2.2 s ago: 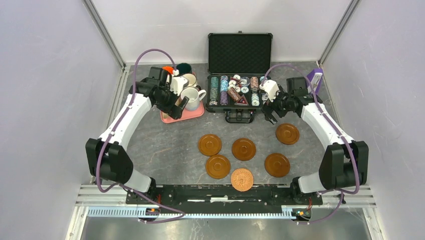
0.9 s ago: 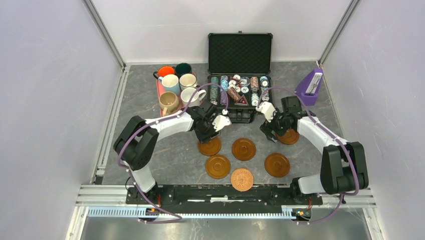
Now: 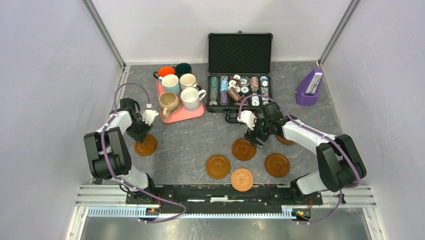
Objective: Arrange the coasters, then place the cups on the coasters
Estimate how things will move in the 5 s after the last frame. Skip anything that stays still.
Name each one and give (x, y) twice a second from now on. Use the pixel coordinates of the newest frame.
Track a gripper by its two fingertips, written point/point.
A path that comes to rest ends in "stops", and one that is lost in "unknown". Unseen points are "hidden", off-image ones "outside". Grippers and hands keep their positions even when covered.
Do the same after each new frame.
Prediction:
brown wooden coaster: (218, 166) (218, 166) (218, 166) (212, 163) (197, 154) (182, 145) (177, 145) stops
brown wooden coaster: (244, 149) (244, 149) (244, 149) (244, 149) (244, 149) (244, 149) (244, 149) (244, 149) (242, 149) (226, 146) (210, 144)
robot's left gripper: (138, 139)/(142, 142) (132, 120)/(142, 128) (189, 135)/(193, 150) (214, 147)/(216, 163) (214, 147)/(216, 156) (177, 135)/(181, 142) (169, 136)/(174, 143) (166, 128)/(174, 140) (162, 120)/(174, 131) (147, 122)/(162, 129) (141, 126)/(157, 132)
robot's right gripper: (251, 144)/(256, 130) (249, 140)/(254, 125) (256, 135)/(263, 122) (259, 134)/(268, 122) (260, 137)/(268, 125) (255, 139)/(262, 126) (250, 143)/(256, 129) (248, 145)/(253, 130) (242, 147)/(246, 133) (225, 143)/(227, 131) (205, 141)/(207, 130)

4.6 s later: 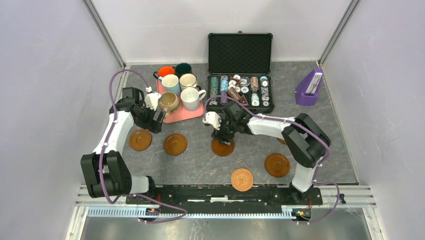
brown wooden coaster: (222, 145) (208, 143) stops
robot's left gripper: (145, 123)/(161, 130) (141, 127)/(157, 133) (148, 133)/(161, 139) (144, 131)/(157, 136) (130, 132)/(141, 135) (132, 135)/(140, 138) (133, 140)/(139, 143) (133, 145)/(140, 149) (129, 129)/(141, 136) (157, 124)/(166, 135) (161, 123)/(171, 134)
robot's right gripper: (219, 143)/(221, 131) (203, 141)/(205, 129) (202, 141)/(204, 129) (201, 142)/(204, 128) (197, 138)/(201, 123) (204, 131)/(208, 115) (206, 133)/(211, 117) (208, 134)/(212, 118) (215, 132)/(219, 116) (264, 151)/(266, 134) (274, 165)/(272, 148)

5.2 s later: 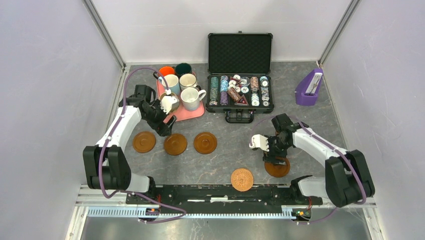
brown wooden coaster: (277, 165) (262, 155) (244, 145) (239, 144) stops
brown wooden coaster: (288, 134) (288, 134) (288, 134) (288, 134) (288, 134) (288, 134) (288, 134) (288, 134) (280, 138) (274, 141) (272, 144)
robot's right gripper: (273, 164)/(272, 150) (257, 154)/(257, 143) (240, 142)/(240, 132) (235, 142)/(235, 131) (234, 136)/(235, 123) (277, 122)/(283, 110) (291, 130)/(298, 117) (288, 136)/(293, 124) (277, 138)/(282, 128) (270, 141)/(274, 130) (268, 145)/(272, 132)

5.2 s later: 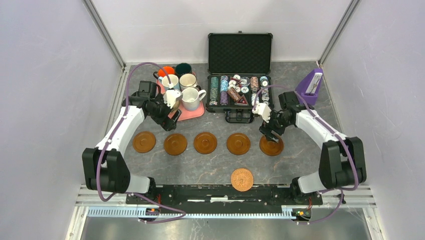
light orange woven coaster: (242, 180) (242, 180) (242, 180) (249, 174) (269, 166) (293, 161) (307, 155) (304, 147) (301, 142) stops
robot's right gripper: (266, 140)/(271, 126) (252, 164)/(250, 150) (241, 172)/(236, 158) (250, 168)/(248, 161) (271, 164)/(271, 159) (298, 160)/(298, 156) (312, 152)/(313, 148) (306, 145)/(308, 141) (302, 140)/(304, 135) (305, 140)/(307, 135) (305, 131)/(311, 119)

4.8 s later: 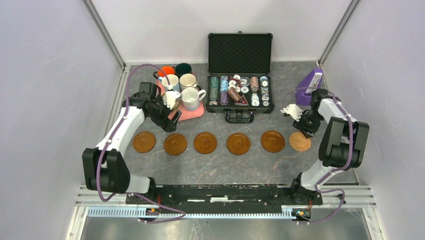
tan ceramic mug: (169, 103) (169, 103) (169, 103) (169, 103) (169, 103) (158, 100) (147, 121) (141, 135) (141, 136) (142, 139) (141, 140)
robot's left gripper: (163, 118)/(175, 129) (159, 93)/(174, 101) (150, 107)/(167, 111) (160, 109)/(171, 112) (164, 113)/(167, 113) (156, 112)/(159, 112) (133, 132)/(137, 132) (136, 147)/(139, 147) (136, 146)/(139, 146) (136, 149)/(139, 150) (127, 150)/(144, 154)
robot's right gripper: (306, 137)/(308, 132) (298, 117)/(307, 102) (285, 98)/(299, 85) (289, 88)/(306, 78) (289, 92)/(306, 82) (287, 96)/(303, 85) (282, 102)/(297, 93) (280, 110)/(295, 101) (280, 113)/(295, 104) stops

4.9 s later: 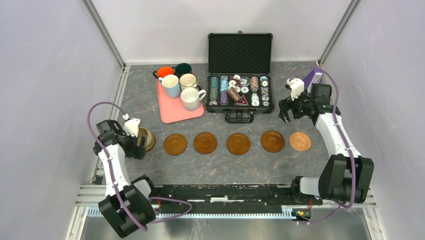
large white mug: (192, 99) (192, 99) (192, 99) (192, 99) (192, 99) (190, 100) (187, 101) (186, 101) (186, 100) (226, 97) (277, 97)
robot's left gripper: (127, 151)/(144, 154) (118, 133)/(136, 137) (130, 122)/(146, 127) (132, 119)/(148, 122) (132, 117)/(148, 119) (130, 116)/(147, 117) (130, 116)/(147, 117) (130, 116)/(147, 116) (130, 114)/(147, 114) (137, 110)/(154, 111) (146, 105)/(162, 108)
robot's right gripper: (279, 115)/(294, 106) (264, 104)/(274, 90) (216, 92)/(217, 74) (202, 103)/(201, 86) (202, 101)/(202, 86) (201, 106)/(200, 96) (197, 111)/(198, 103) (196, 105)/(197, 103) (196, 107)/(197, 105) (217, 92)/(218, 89) (281, 108)/(284, 106)

